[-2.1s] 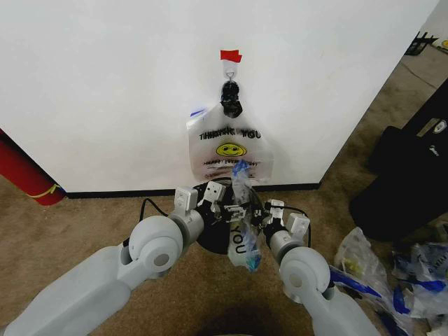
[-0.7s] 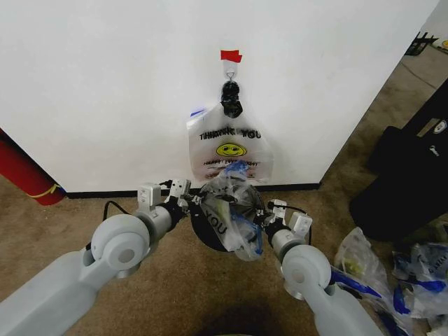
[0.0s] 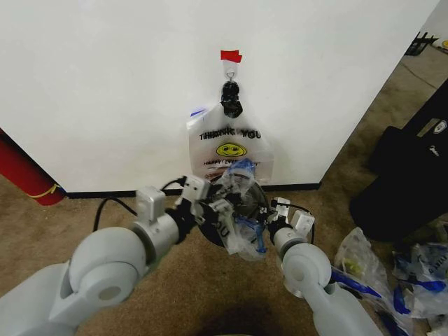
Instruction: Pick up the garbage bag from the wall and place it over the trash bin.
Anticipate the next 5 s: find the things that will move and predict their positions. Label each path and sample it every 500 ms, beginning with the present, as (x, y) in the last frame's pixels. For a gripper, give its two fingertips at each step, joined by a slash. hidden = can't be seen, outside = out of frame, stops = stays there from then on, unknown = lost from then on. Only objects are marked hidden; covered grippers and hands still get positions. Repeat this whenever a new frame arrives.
clear plastic garbage bag with blue handles: (239, 209) (240, 209) (241, 208) (240, 207) (235, 201) (233, 200) (232, 202) (231, 208) (223, 212) (220, 216) (221, 216)
robot's left gripper: (221, 187)/(238, 194) (230, 199)/(256, 217) (225, 201)/(240, 212) (227, 210)/(230, 212) (214, 198)/(214, 198) (193, 208)/(193, 208) (188, 201)/(193, 203) (187, 184)/(209, 195) (190, 175)/(216, 192) (200, 175)/(220, 188) (210, 178)/(217, 182)

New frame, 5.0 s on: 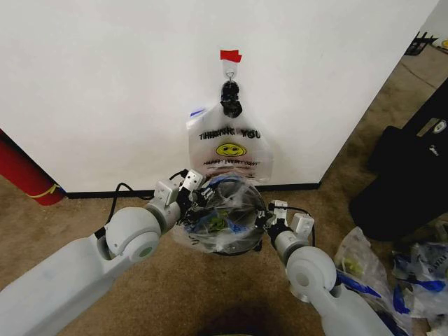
clear plastic garbage bag with blue handles: (221, 216) (220, 217) (216, 216) (214, 212) (216, 209) (222, 209) (228, 209) (230, 208) (231, 207) (231, 205) (235, 207)
round black trash bin: (228, 216) (227, 219) (226, 215) (227, 210) (228, 206) (230, 208) (232, 209) (233, 209) (234, 206) (238, 201) (240, 201)
robot's left gripper: (210, 178)/(217, 182) (212, 176)/(212, 177) (191, 177)/(191, 177) (190, 180)/(190, 181) (172, 170)/(185, 174) (189, 166)/(217, 180) (209, 195)/(229, 208) (215, 202)/(220, 206) (227, 208)/(227, 208) (229, 240)/(229, 240) (219, 249)/(219, 249)
robot's right gripper: (256, 206)/(256, 206) (256, 208)/(256, 208) (256, 202)/(256, 202) (254, 196)/(254, 196) (254, 197)/(254, 197) (261, 203)/(261, 203) (261, 203)/(261, 203) (261, 201)/(260, 201) (259, 203)/(259, 203) (265, 199)/(265, 199) (266, 199)/(266, 199)

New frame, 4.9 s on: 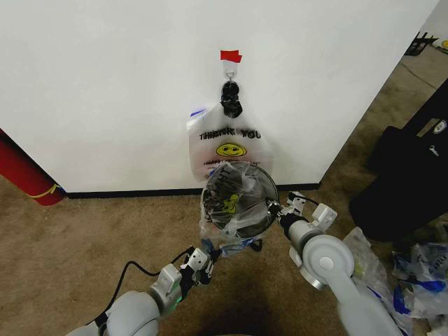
clear plastic garbage bag with blue handles: (235, 208) (236, 206) (238, 205) (240, 205) (240, 203) (243, 201) (244, 201) (244, 200) (244, 200) (243, 202) (242, 204)
robot's left gripper: (220, 251)/(220, 251) (209, 232)/(209, 232) (200, 239)/(206, 243) (186, 220)/(208, 228) (223, 207)/(229, 209) (236, 203)/(236, 203) (255, 207)/(255, 207) (249, 204)/(249, 205) (246, 196)/(246, 196) stops
robot's right gripper: (267, 198)/(267, 198) (266, 202)/(266, 202) (268, 200)/(268, 200) (272, 198)/(272, 198) (270, 196)/(270, 196) (272, 193)/(272, 193) (278, 194)/(277, 194) (277, 193)/(277, 193) (276, 191)/(276, 191) (274, 195)/(274, 195) (273, 198)/(273, 198)

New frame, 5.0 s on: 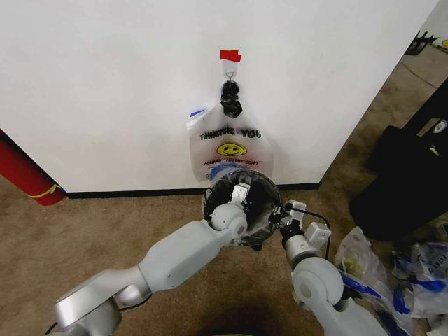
robot's left gripper: (243, 196)/(243, 196) (256, 204)/(256, 204) (253, 214)/(253, 215) (252, 213)/(252, 213) (255, 202)/(255, 202) (258, 195)/(258, 195) (233, 173)/(238, 174) (203, 170)/(221, 174) (197, 170)/(221, 173) (189, 173)/(211, 176) (182, 172)/(204, 175)

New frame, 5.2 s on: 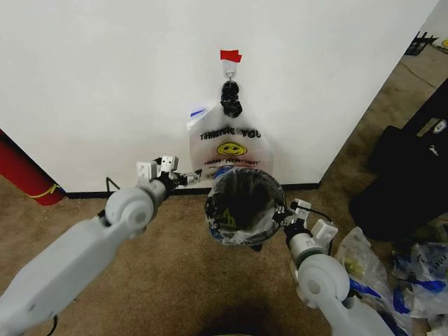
clear plastic garbage bag with blue handles: (244, 206) (247, 207) (251, 208) (252, 207) (252, 206) (251, 208) (248, 215) (246, 222) (242, 228) (237, 233) (232, 237)
round black trash bin: (246, 207) (249, 207) (252, 208) (253, 208) (253, 207) (253, 208) (250, 215) (248, 221) (245, 227) (240, 232) (234, 236)
robot's left gripper: (176, 167)/(200, 170) (202, 180)/(229, 194) (203, 193)/(229, 203) (187, 187)/(213, 197) (191, 188)/(216, 197) (190, 190)/(214, 198) (180, 189)/(205, 196) (132, 190)/(160, 187) (98, 210)/(131, 203) (106, 213)/(140, 207) (108, 216)/(141, 209)
robot's right gripper: (276, 200)/(276, 200) (285, 204)/(285, 203) (283, 204)/(283, 204) (284, 203)/(283, 203) (284, 202)/(284, 202) (281, 202)/(281, 201) (281, 202)/(281, 202) (280, 210)/(280, 210) (269, 224)/(269, 224) (266, 226)/(265, 226) (264, 229)/(264, 229)

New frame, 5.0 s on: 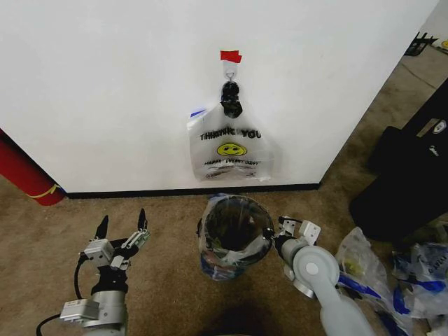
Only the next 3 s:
robot's left gripper: (108, 216)/(141, 209) (109, 220)/(141, 212) (109, 221)/(142, 213) (121, 219)/(154, 214) (129, 215)/(163, 211) stops
robot's right gripper: (264, 229)/(264, 229) (268, 231)/(260, 227) (274, 235)/(254, 225) (303, 207)/(276, 202) (359, 209)/(319, 205) (380, 210)/(333, 207) (379, 211)/(332, 207)

